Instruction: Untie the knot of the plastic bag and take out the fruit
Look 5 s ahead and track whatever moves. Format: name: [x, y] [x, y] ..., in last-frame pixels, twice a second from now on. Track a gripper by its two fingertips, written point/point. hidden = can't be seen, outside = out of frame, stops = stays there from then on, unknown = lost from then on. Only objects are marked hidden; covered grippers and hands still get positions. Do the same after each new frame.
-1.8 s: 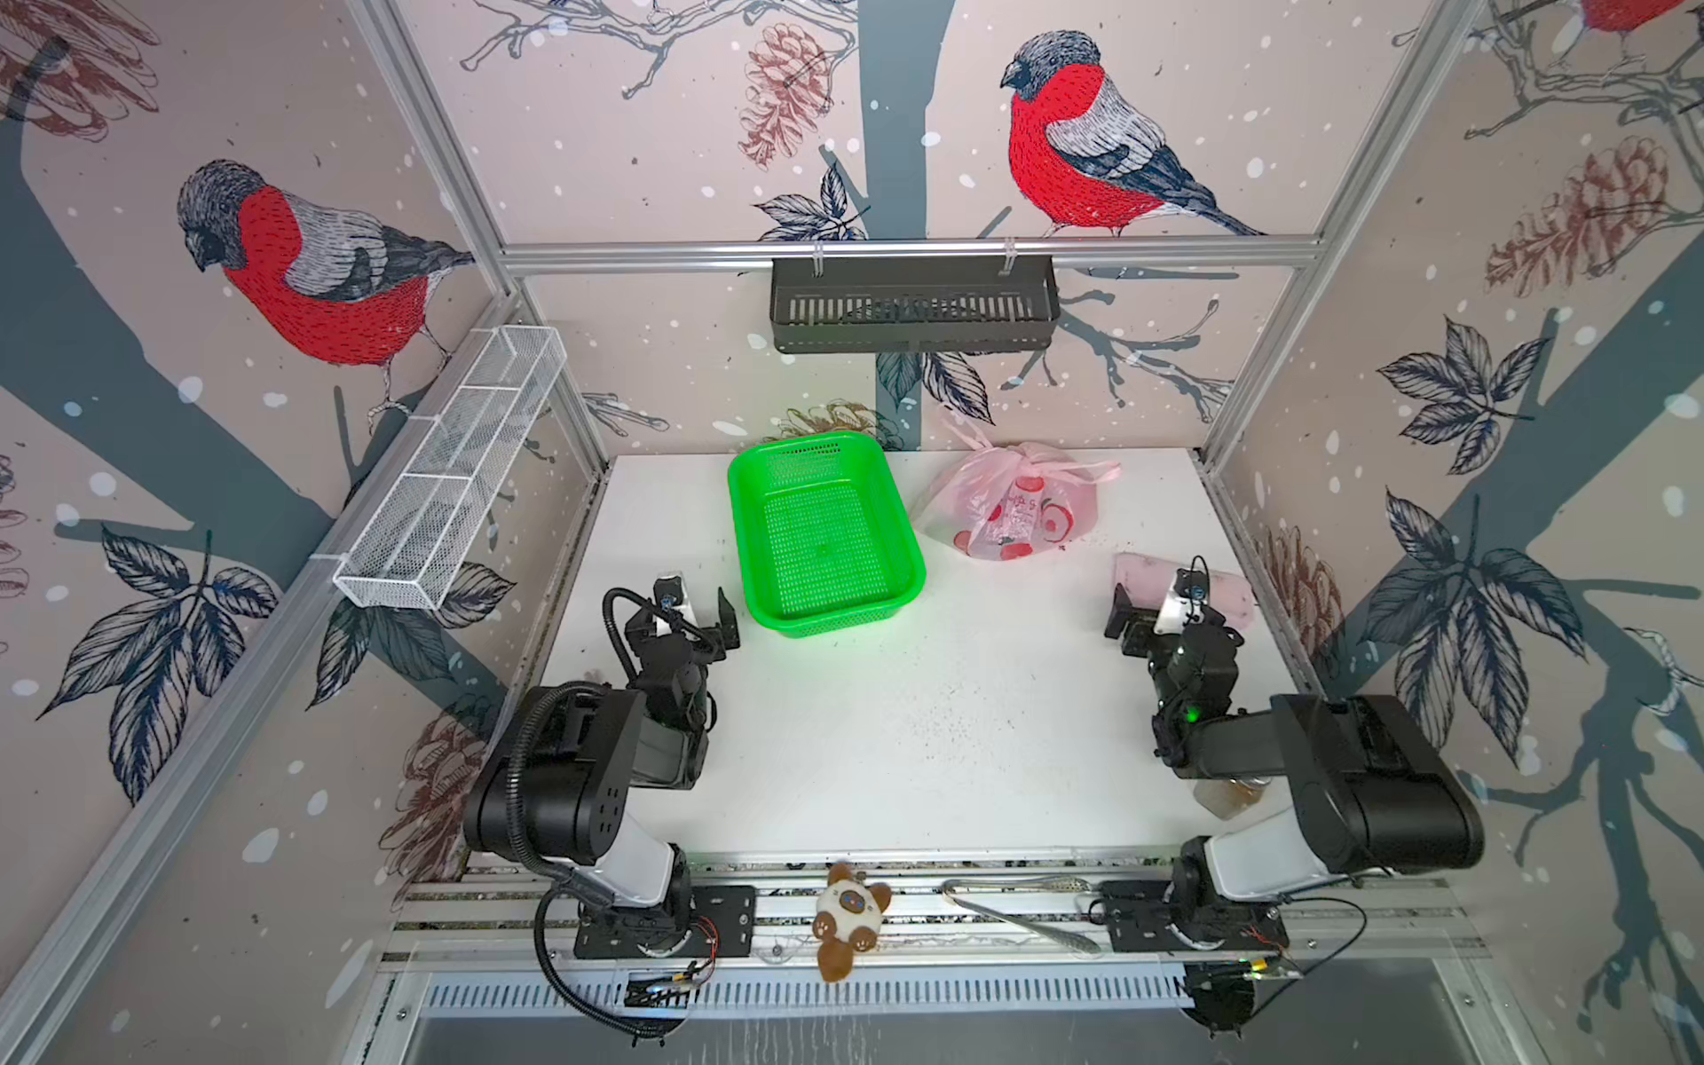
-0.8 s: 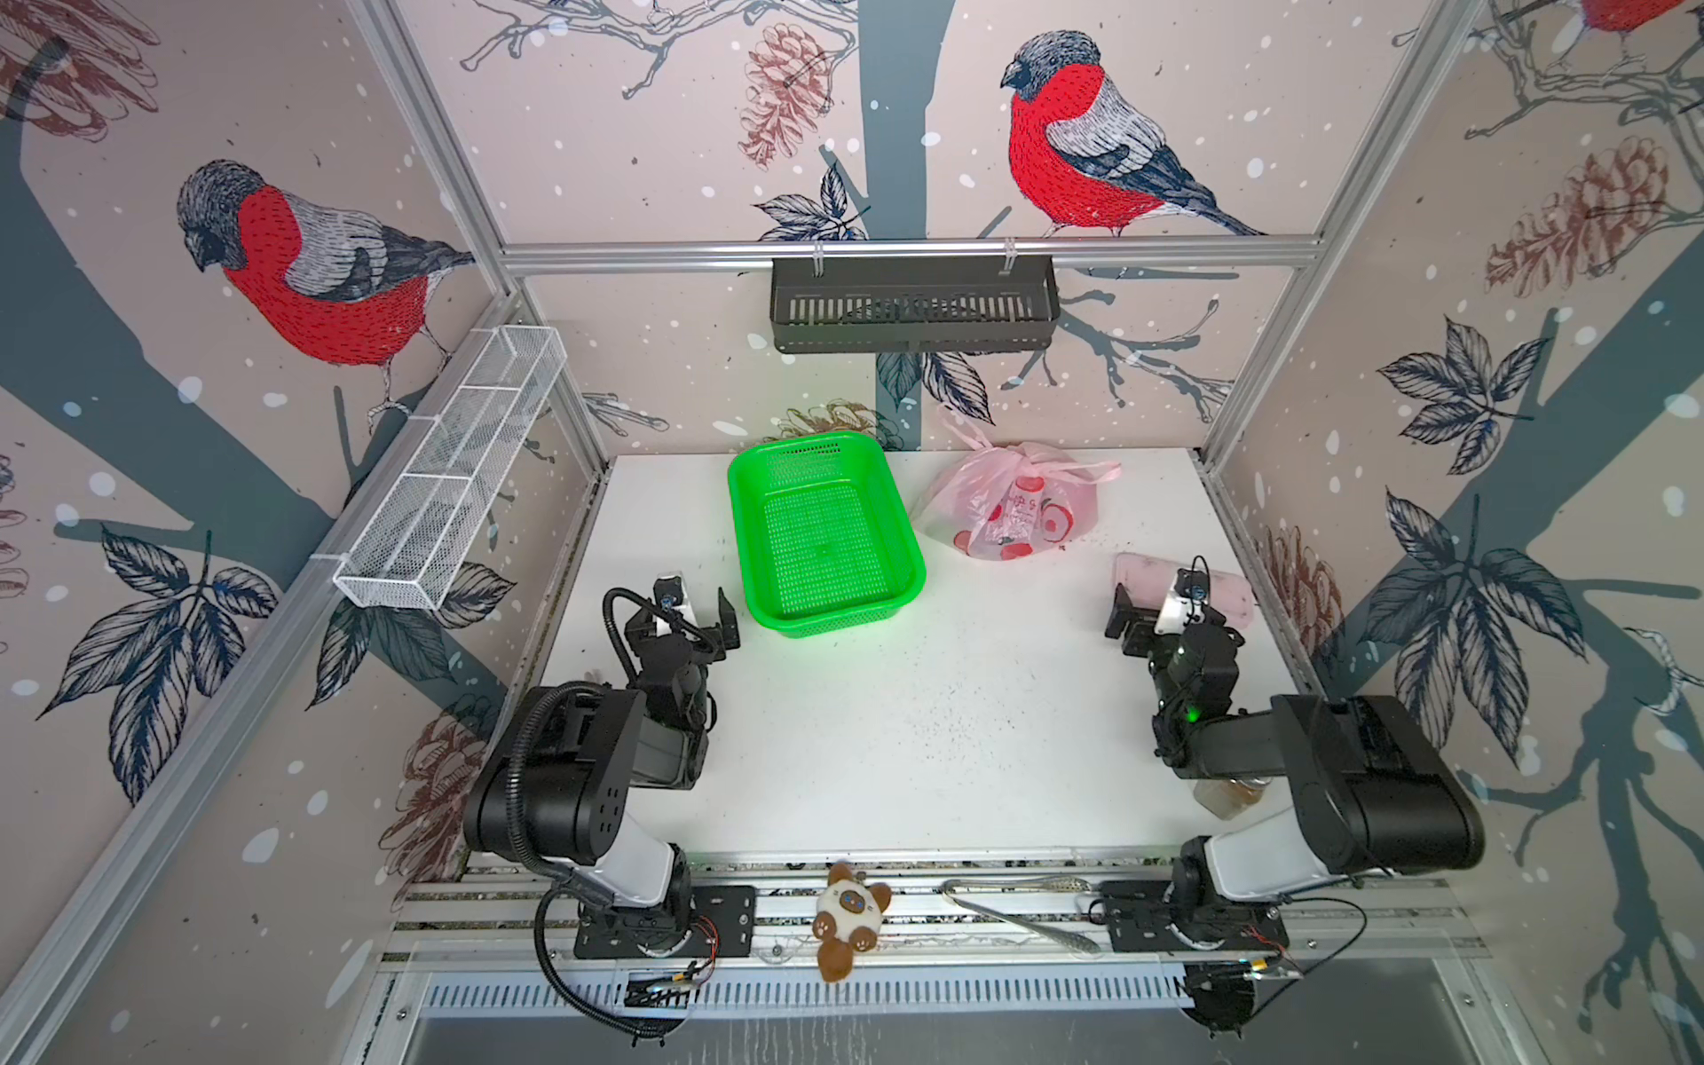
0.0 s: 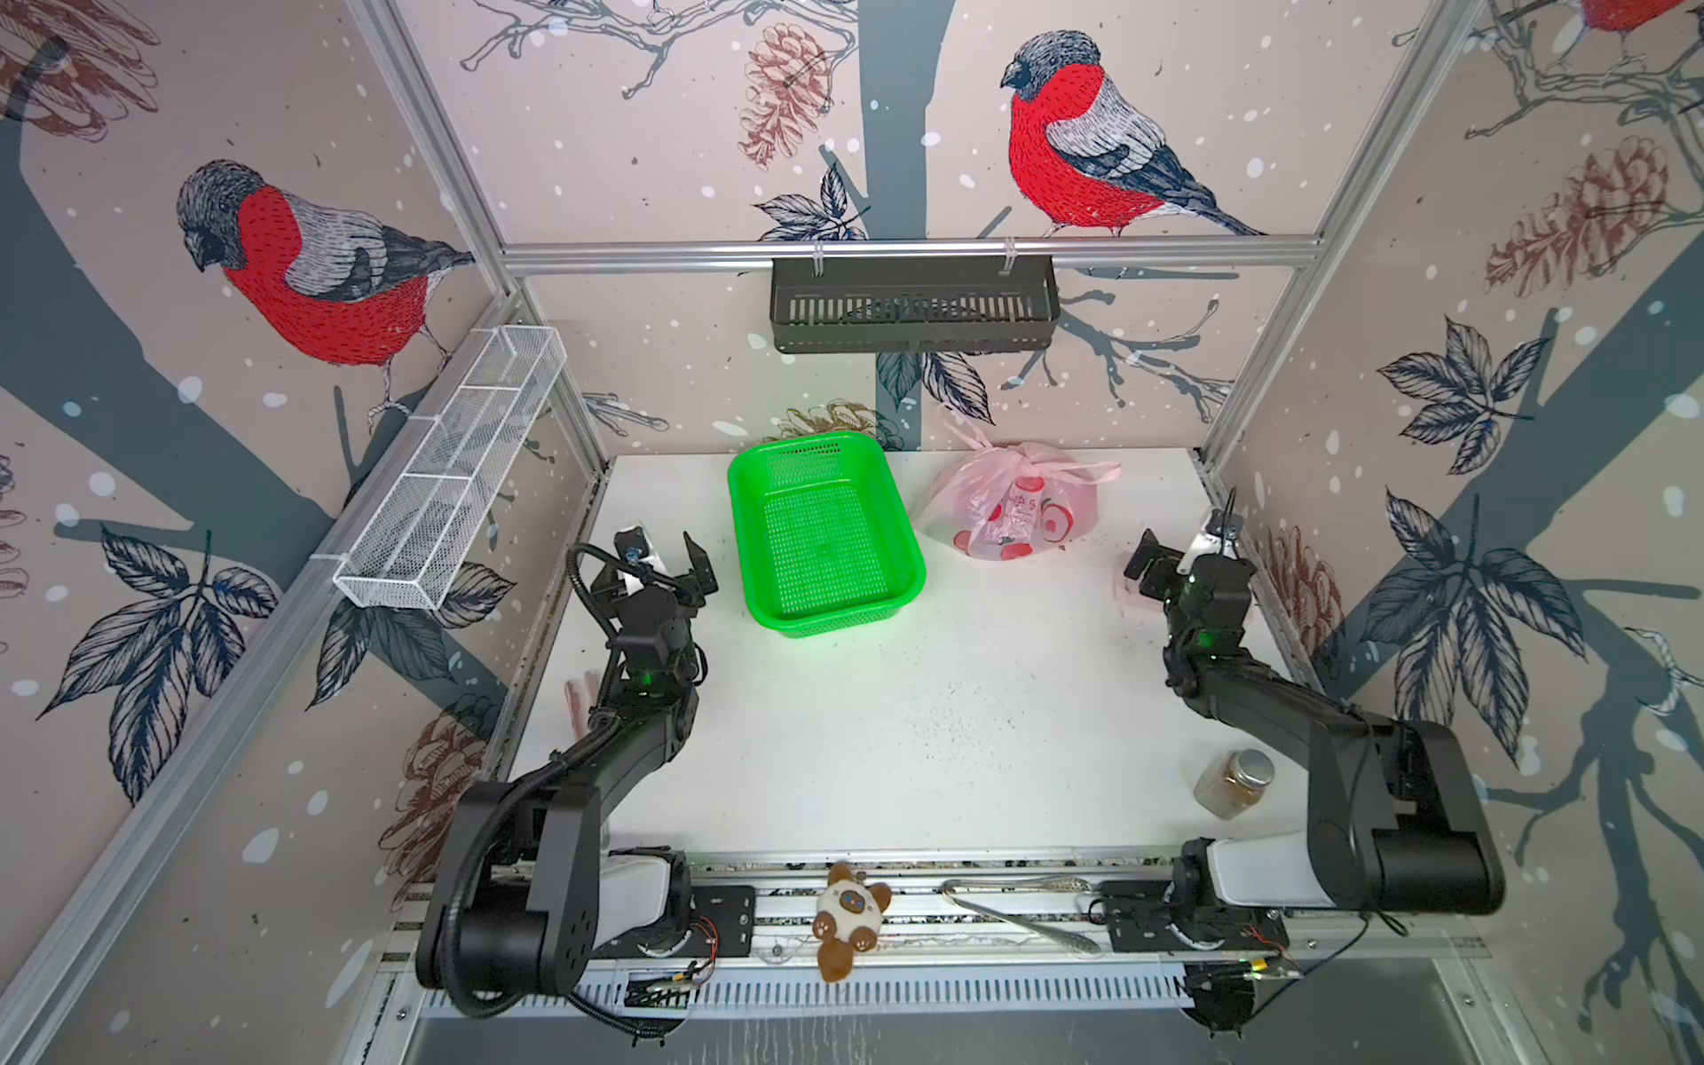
green plastic basket: [825, 532] [825, 532] [825, 532] [829, 535] [833, 556] [861, 630] [911, 675] [974, 682] [998, 684] stops
robot's left gripper: [611, 556]/[681, 534] [614, 512]/[681, 487] [692, 531]/[746, 510] [749, 536]/[767, 528] [756, 549]/[762, 547] [779, 617]/[785, 615] [824, 665]/[829, 663] [890, 660]/[896, 657] [910, 668]/[917, 665] stops
robot's right gripper: [1149, 535]/[1215, 557] [1096, 541]/[1157, 566] [1024, 551]/[1091, 562] [1020, 558]/[1089, 568] [1017, 569]/[1084, 578] [1041, 576]/[1107, 591] [1084, 577]/[1149, 602] [1099, 586]/[1163, 613] [1102, 587]/[1164, 615] [1092, 583]/[1152, 609] [1091, 582]/[1151, 608]

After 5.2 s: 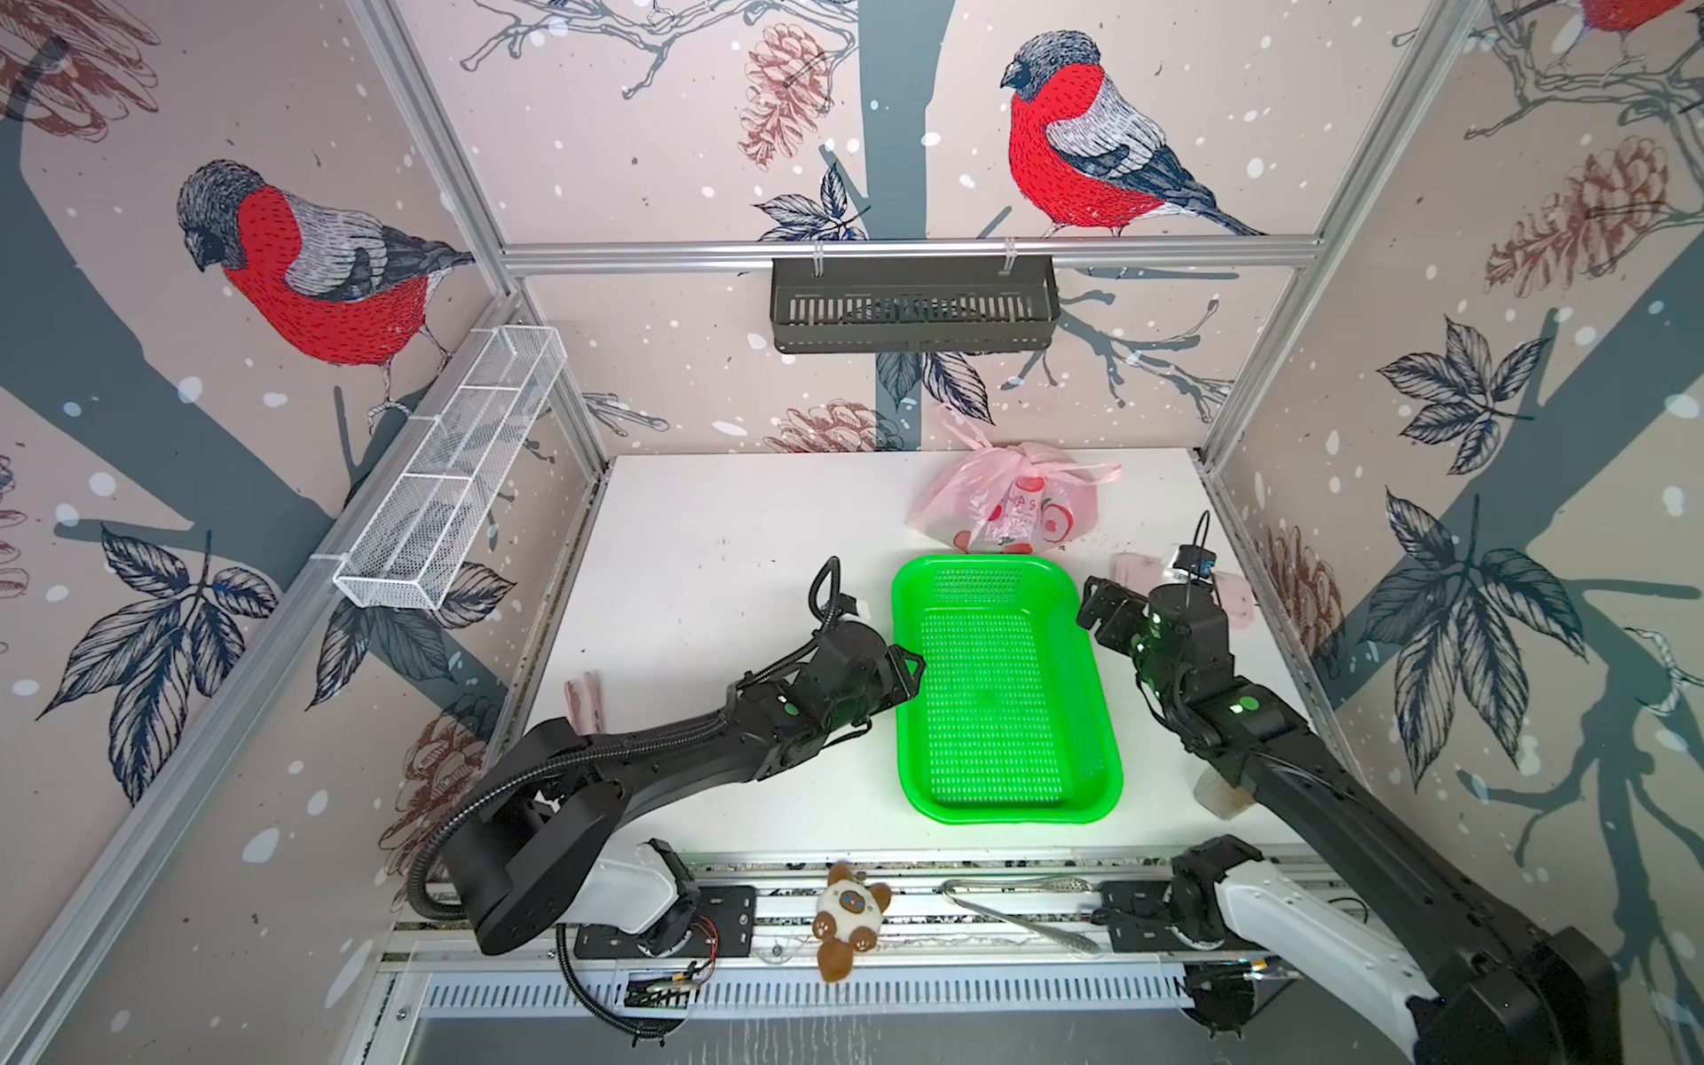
pink plastic bag: [1014, 503] [1008, 502] [1002, 501] [996, 499] [992, 496] [954, 493] [830, 554] [792, 615] [783, 661] stops
robot's left gripper: [901, 668]/[923, 659] [826, 614]/[858, 602] [792, 557]/[828, 553] [788, 564]/[821, 560] [779, 563]/[809, 557] [757, 550]/[789, 542] [674, 550]/[707, 532] [669, 560]/[702, 540] [693, 559]/[722, 539] [739, 560]/[769, 542] [768, 561]/[801, 550]
robot's right gripper: [1090, 581]/[1149, 607] [1063, 551]/[1119, 573] [1021, 502]/[1074, 523] [990, 464]/[1035, 483] [988, 478]/[1008, 487] [948, 472]/[950, 472] [813, 528]/[814, 527] [798, 646]/[812, 637] [774, 642]/[805, 624] [772, 637]/[784, 630] [795, 653]/[797, 651]

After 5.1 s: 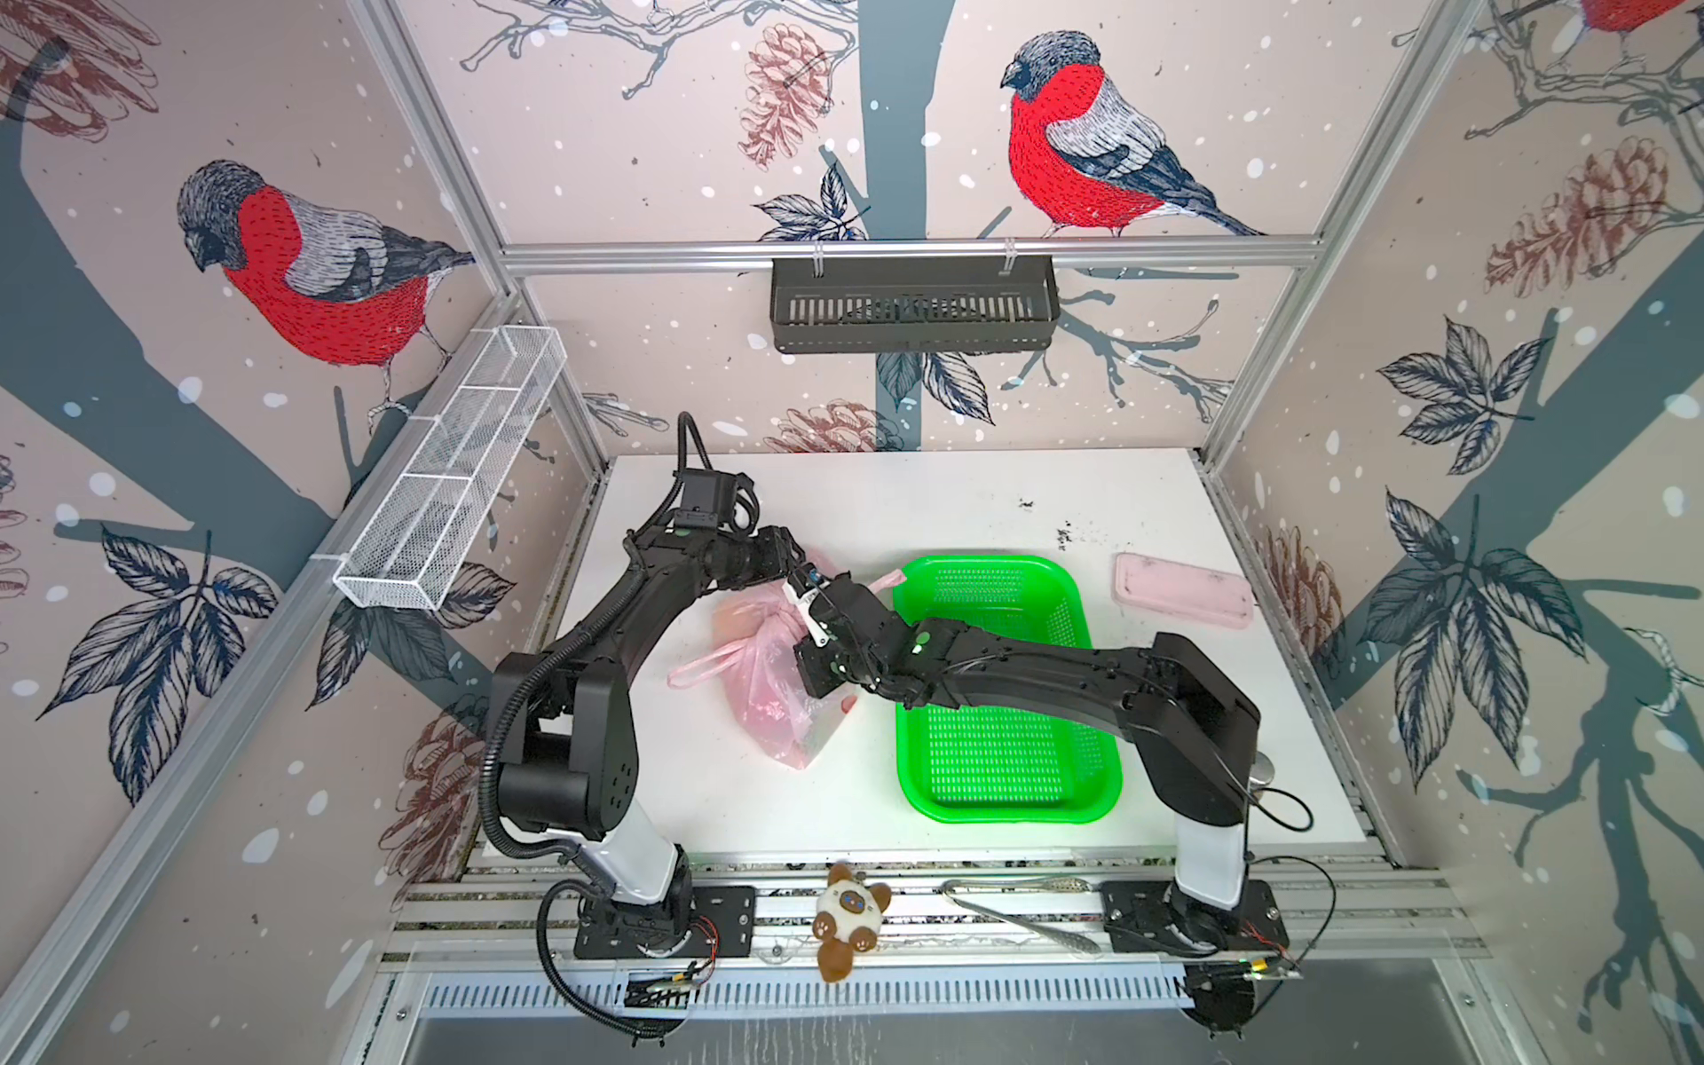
robot's left gripper: [773, 563]/[805, 555] [773, 573]/[807, 571] [767, 589]/[793, 588] [769, 560]/[770, 560] [697, 570]/[697, 570] [698, 581]/[698, 580] [703, 576]/[703, 575] [698, 573]/[698, 572] [686, 576]/[686, 575] [663, 583]/[698, 549] [697, 639]/[749, 610]
robot's right gripper: [795, 652]/[798, 650] [792, 647]/[793, 646] [789, 647]/[791, 646] [798, 647]/[799, 646] [850, 620]/[851, 619] [808, 629]/[837, 610] [771, 619]/[803, 593] [807, 615]/[817, 607] [878, 604]/[884, 601] [856, 581]/[864, 578] [843, 594]/[875, 581]

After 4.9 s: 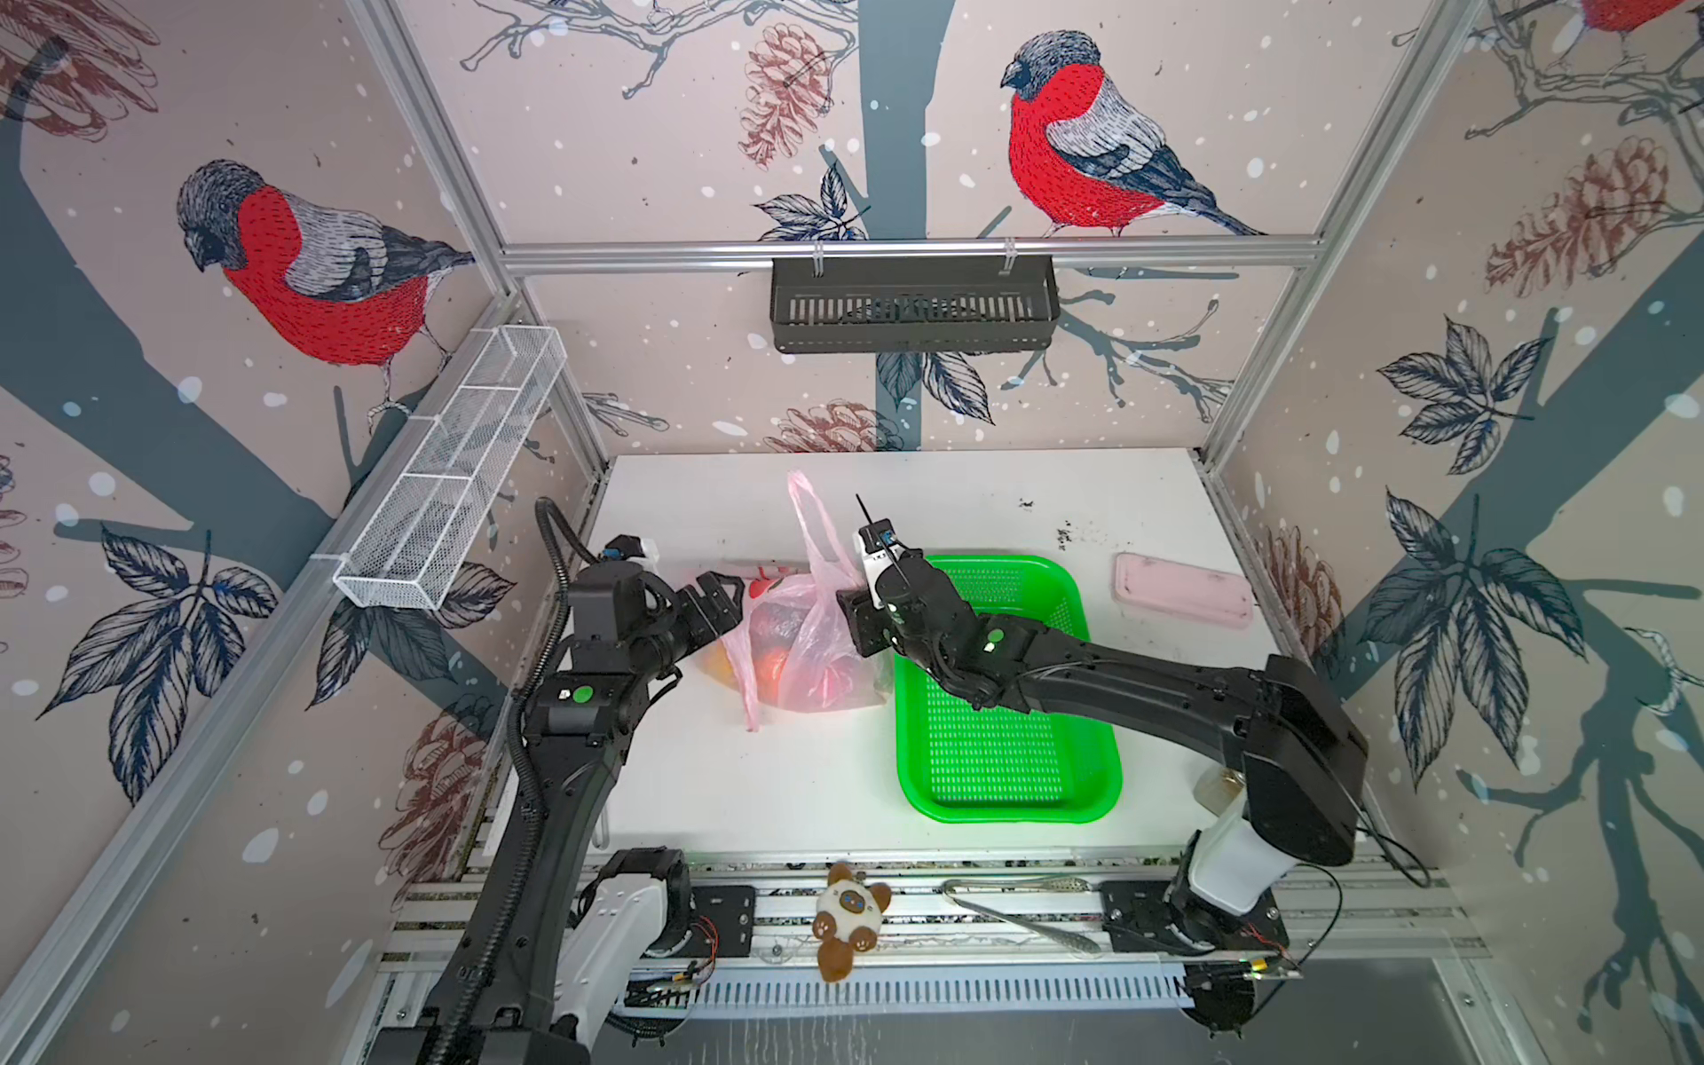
pink plastic bag: [791, 636] [793, 634] [793, 634] [795, 635] [798, 638] [799, 642] [797, 644] [789, 631] [759, 595] [745, 590] [762, 597]
yellow-orange fruit: [721, 660] hidden hidden hidden [740, 679] [737, 682] [736, 682] [736, 680] [748, 664] [764, 640] [764, 649]
robot's left gripper: [690, 614]/[739, 583] [721, 681]/[770, 657] [736, 703]/[769, 690] [761, 663]/[763, 662] [769, 605]/[771, 604] [761, 595]/[763, 594] [754, 598]/[757, 597] [707, 541]/[710, 539] [643, 488]/[645, 486] [669, 506]/[670, 505] [715, 558]/[717, 558]
robot's right gripper: [839, 595]/[869, 583] [858, 581]/[891, 569] [866, 579]/[899, 568] [860, 581]/[894, 569] [799, 564]/[835, 551] [766, 543]/[806, 530] [771, 522]/[808, 512] [779, 503]/[784, 501] [776, 446]/[779, 444] [821, 525]/[824, 523] [890, 549]/[893, 547]

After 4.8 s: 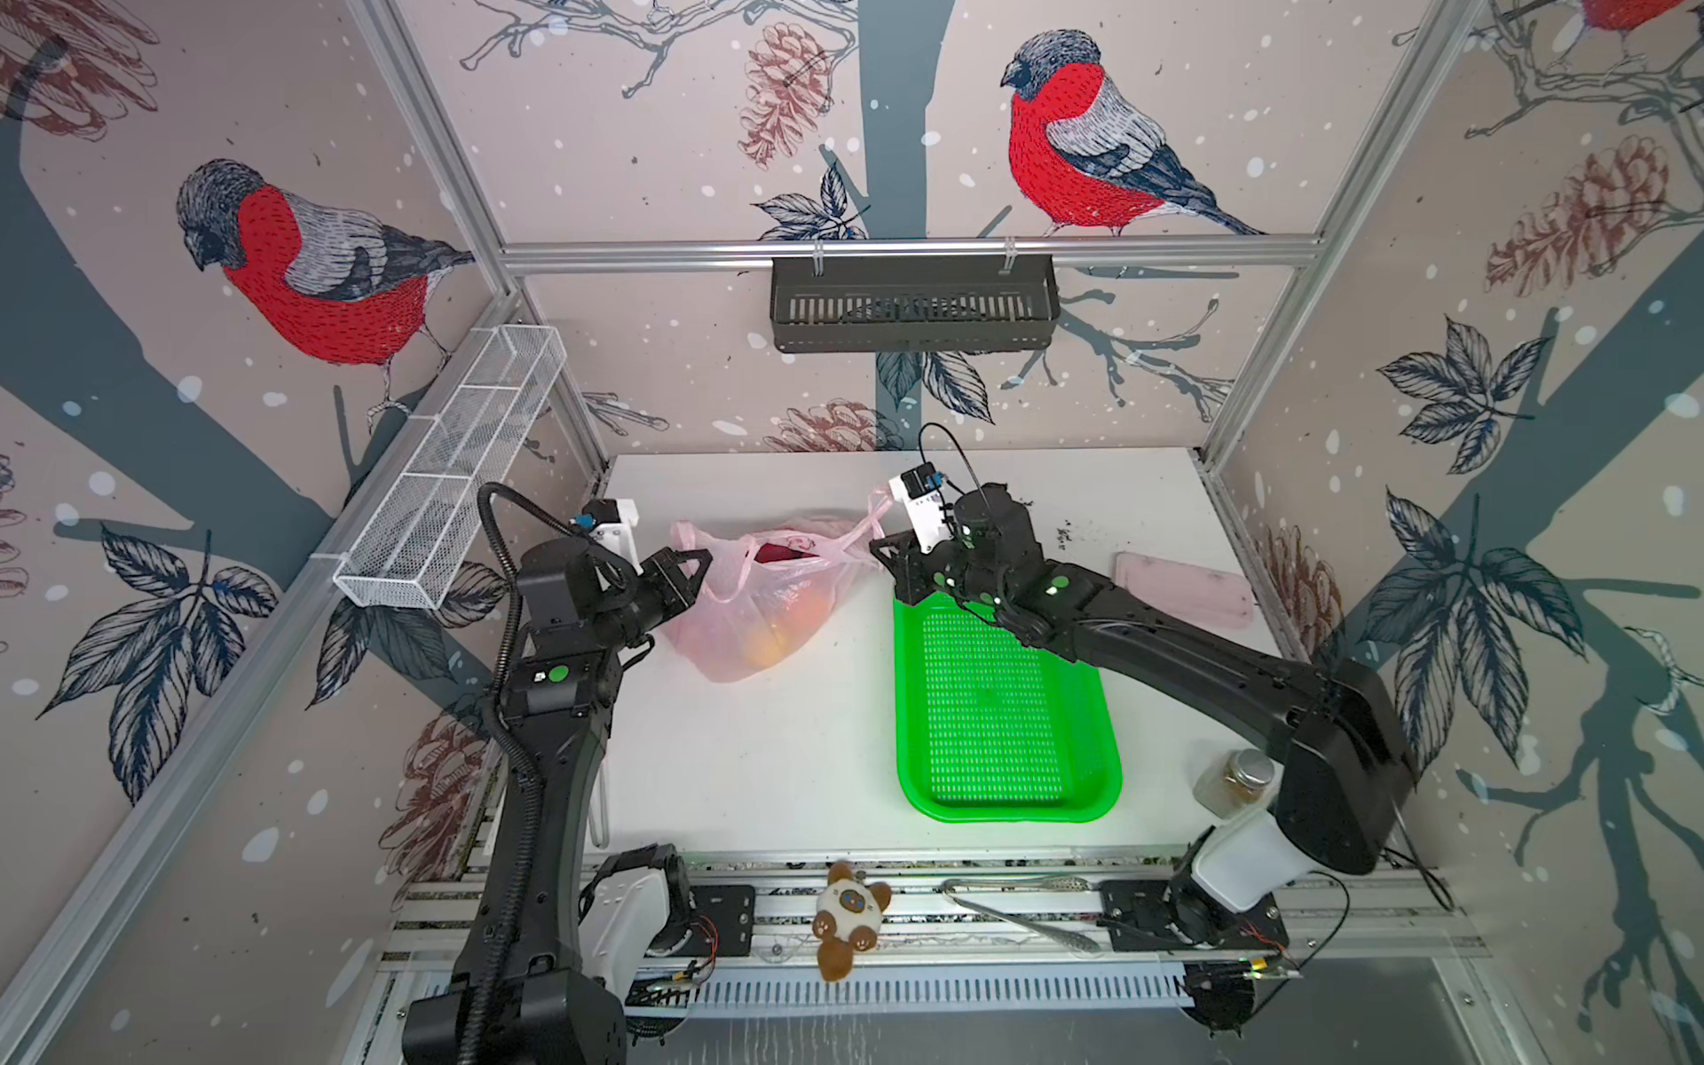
pink plastic bag: [759, 596] [770, 599] [770, 599] [774, 601] [775, 602] [775, 602] [775, 602] [777, 604] [779, 612] [777, 623] [772, 630]
robot's left gripper: [707, 555]/[709, 554] [716, 528]/[717, 528] [720, 522]/[721, 522] [725, 542]/[726, 542] [726, 550]/[727, 549] [725, 554]/[725, 554] [722, 554]/[723, 554] [724, 568]/[725, 568] [708, 580]/[709, 580] [700, 620]/[700, 620] [674, 618]/[674, 617]
robot's right gripper: [871, 548]/[874, 546] [915, 540]/[919, 539] [889, 551]/[921, 541] [857, 612]/[897, 594] [816, 626]/[869, 597] [799, 563]/[817, 555] [779, 556]/[792, 550] [764, 575]/[775, 569] [766, 673]/[773, 666] [775, 720]/[783, 714] [728, 724]/[738, 718]

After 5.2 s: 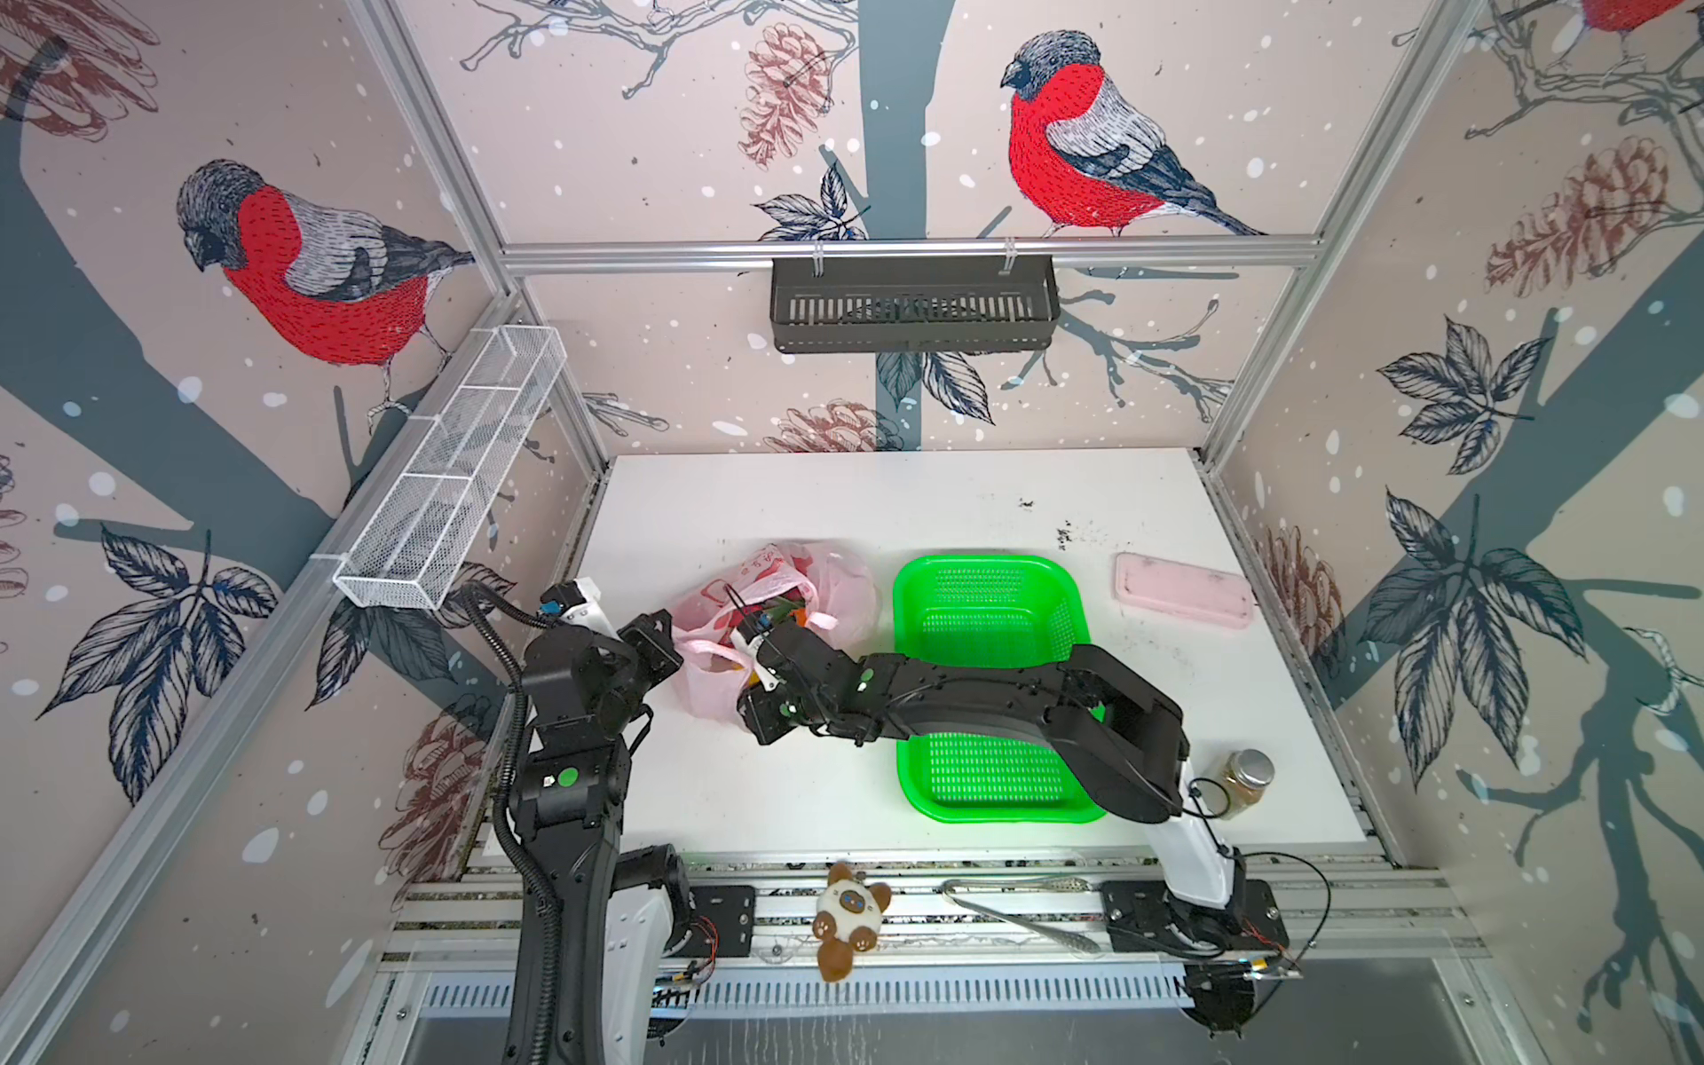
yellow-orange fruit: [754, 671] [748, 663] [750, 665] [751, 666] hidden hidden hidden hidden hidden [756, 634] [754, 628]
robot's left gripper: [666, 613]/[666, 613] [655, 613]/[657, 612] [667, 631]/[668, 631] [672, 635]/[672, 635] [675, 637]/[676, 637] [681, 642]/[682, 642] stops
robot's right gripper: [732, 712]/[746, 704] [745, 661]/[773, 648] [731, 658]/[774, 637] [726, 666]/[771, 644] [724, 668]/[771, 644] [723, 669]/[773, 644] [735, 662]/[769, 645] [740, 657]/[769, 644] [740, 643]/[773, 629] [736, 641]/[769, 624] [725, 646]/[759, 624]

